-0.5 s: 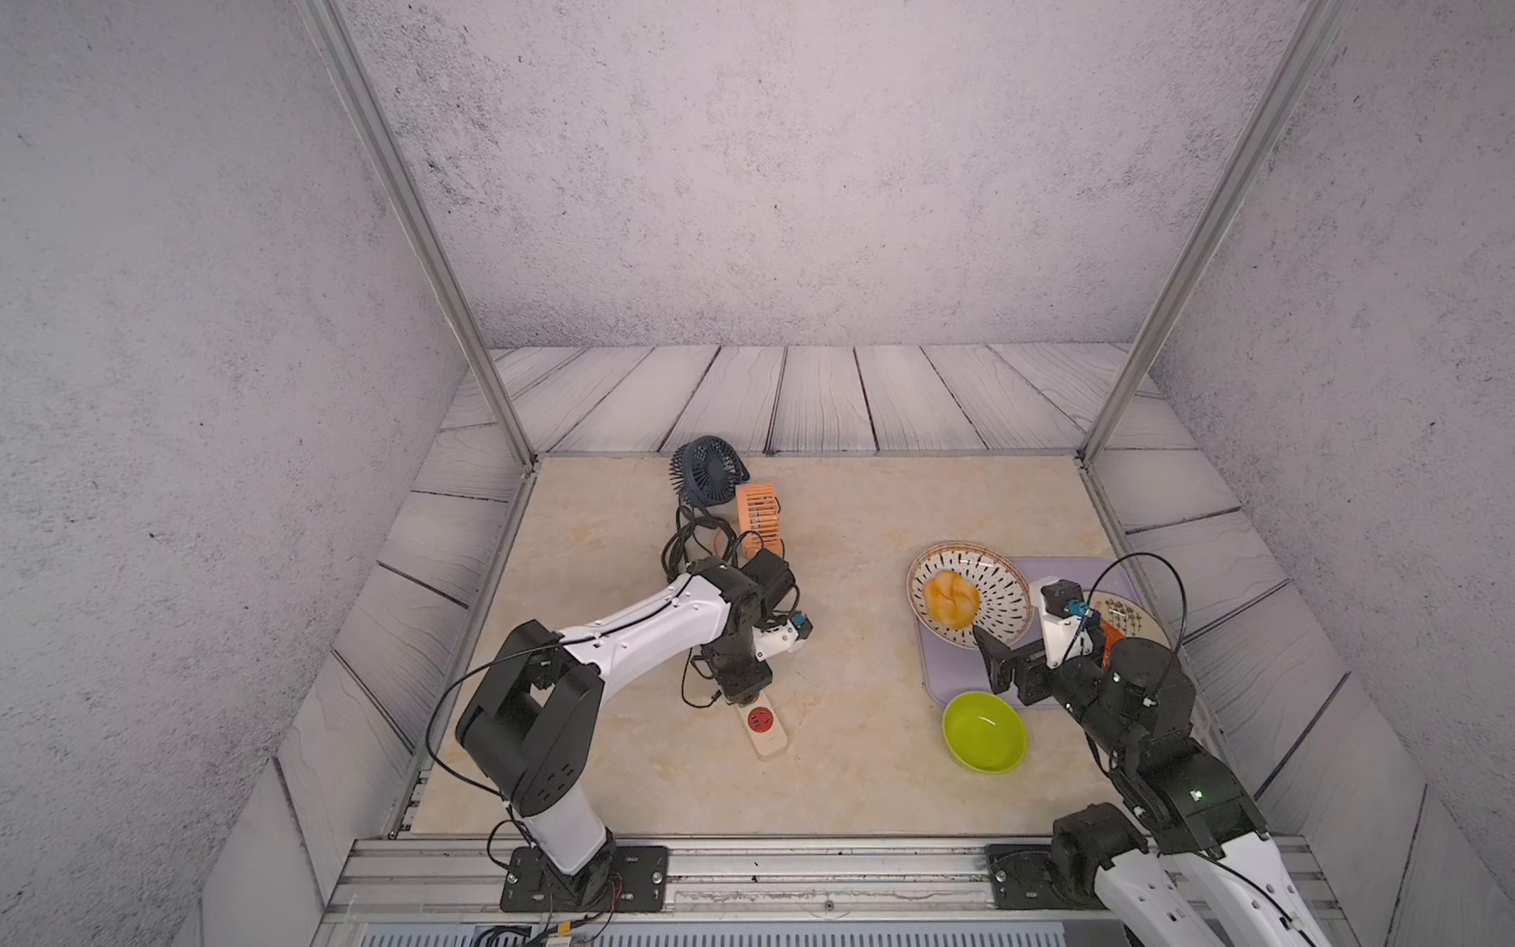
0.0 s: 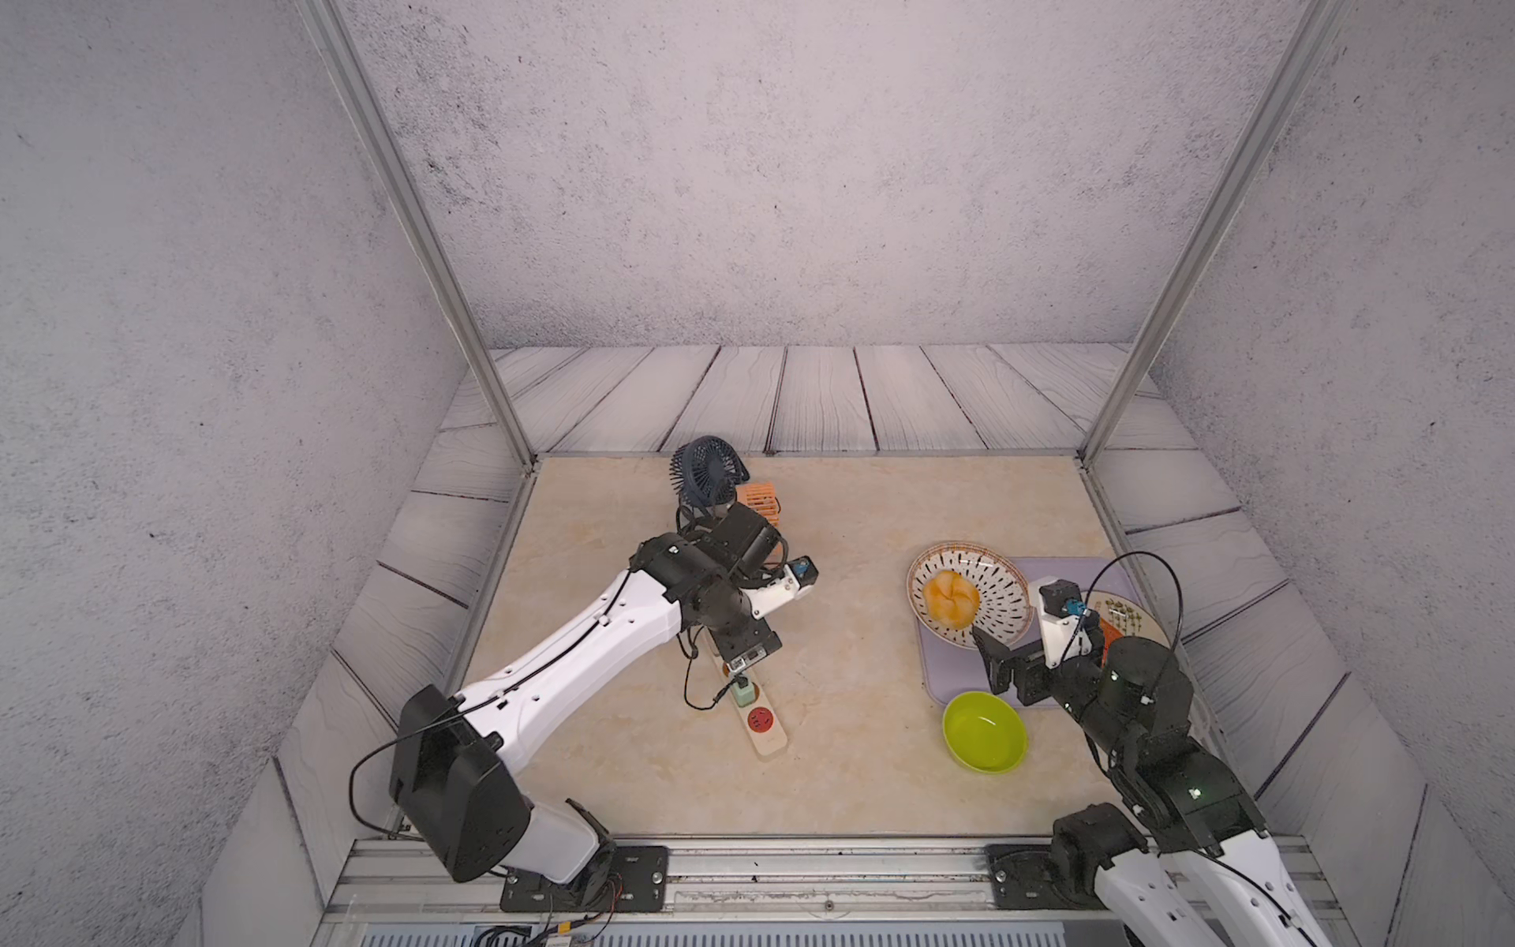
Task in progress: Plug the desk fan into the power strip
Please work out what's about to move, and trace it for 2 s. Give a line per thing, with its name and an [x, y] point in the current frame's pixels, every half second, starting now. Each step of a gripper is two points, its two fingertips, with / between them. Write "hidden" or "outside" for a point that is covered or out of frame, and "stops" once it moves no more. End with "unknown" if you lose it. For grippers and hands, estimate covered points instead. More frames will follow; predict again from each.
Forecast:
robot's left gripper: [740, 608]/[764, 653] [658, 555]/[709, 600] [606, 592]/[665, 607] [596, 581]/[657, 586] [581, 585]/[640, 583]
robot's right gripper: [975, 629]/[1038, 604] [988, 618]/[1057, 602] [1020, 612]/[1094, 617] [1013, 604]/[1082, 609] [1010, 588]/[1076, 597]

